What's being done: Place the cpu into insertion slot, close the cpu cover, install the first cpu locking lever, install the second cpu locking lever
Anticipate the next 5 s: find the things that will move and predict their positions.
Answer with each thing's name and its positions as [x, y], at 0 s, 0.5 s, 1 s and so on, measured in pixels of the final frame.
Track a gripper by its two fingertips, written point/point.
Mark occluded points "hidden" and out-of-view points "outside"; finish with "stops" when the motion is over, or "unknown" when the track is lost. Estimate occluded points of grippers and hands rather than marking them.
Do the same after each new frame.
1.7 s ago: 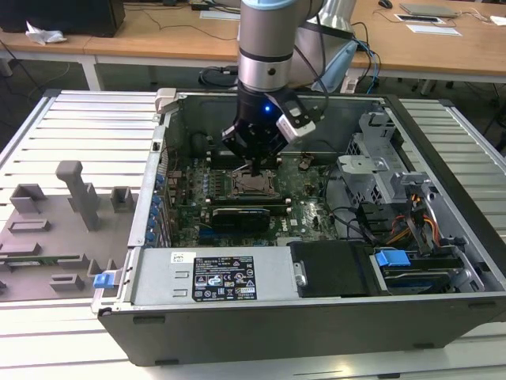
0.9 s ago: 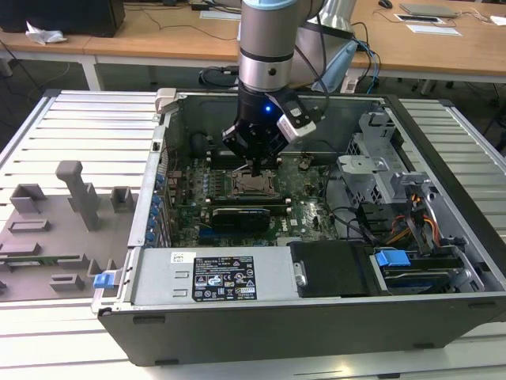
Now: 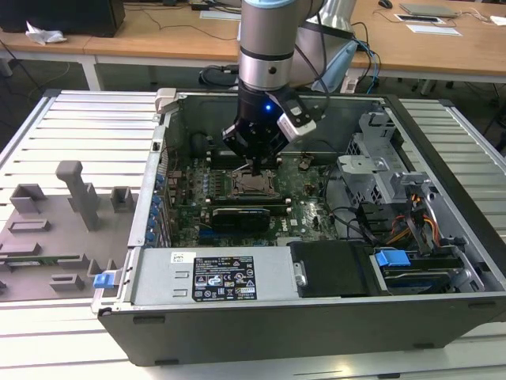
gripper: [256, 173]/[256, 173] [257, 173]/[256, 173] [264, 171]/[264, 171] [264, 166]/[264, 166] [261, 161]/[261, 161] stops

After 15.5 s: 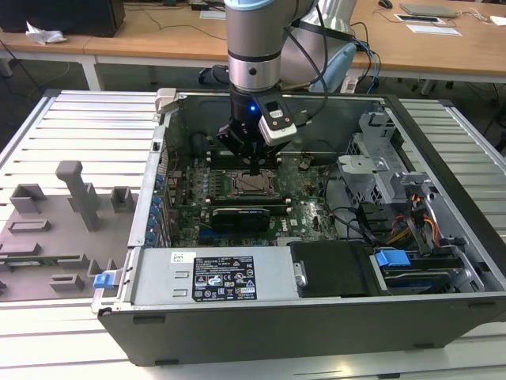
gripper: [255, 173]/[255, 173] [256, 173]/[255, 173] [255, 175]/[255, 175] [255, 178]/[254, 178] [255, 181]/[255, 181] [256, 185]/[255, 185] [256, 187]/[256, 187] [254, 188]/[254, 188] [252, 189]/[251, 189] stops

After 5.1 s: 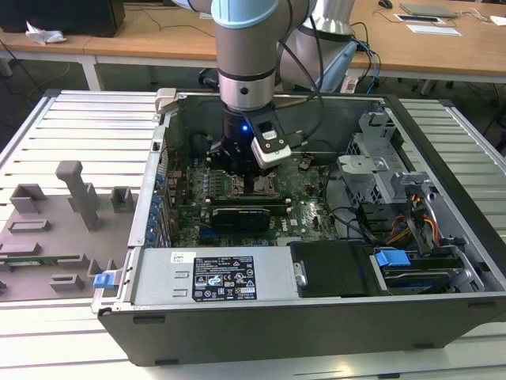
gripper: [250, 191]/[249, 191] [248, 192]/[248, 192] [246, 192]/[246, 192] [240, 192]/[239, 192] [237, 194]/[237, 194] [237, 195]/[236, 195] [237, 195]/[236, 195] [237, 195]/[236, 195] [235, 197]/[235, 197] [233, 196]/[233, 196] [231, 197]/[230, 197]

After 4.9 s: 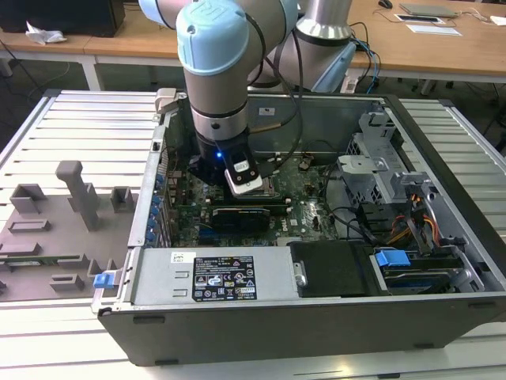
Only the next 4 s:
gripper: [231, 197]/[231, 197] [230, 197]/[230, 197] [231, 195]/[230, 195] [232, 189]/[232, 189] [242, 189]/[242, 189] [253, 189]/[252, 189] [256, 183]/[256, 183] [256, 178]/[256, 178] [256, 177]/[256, 177]

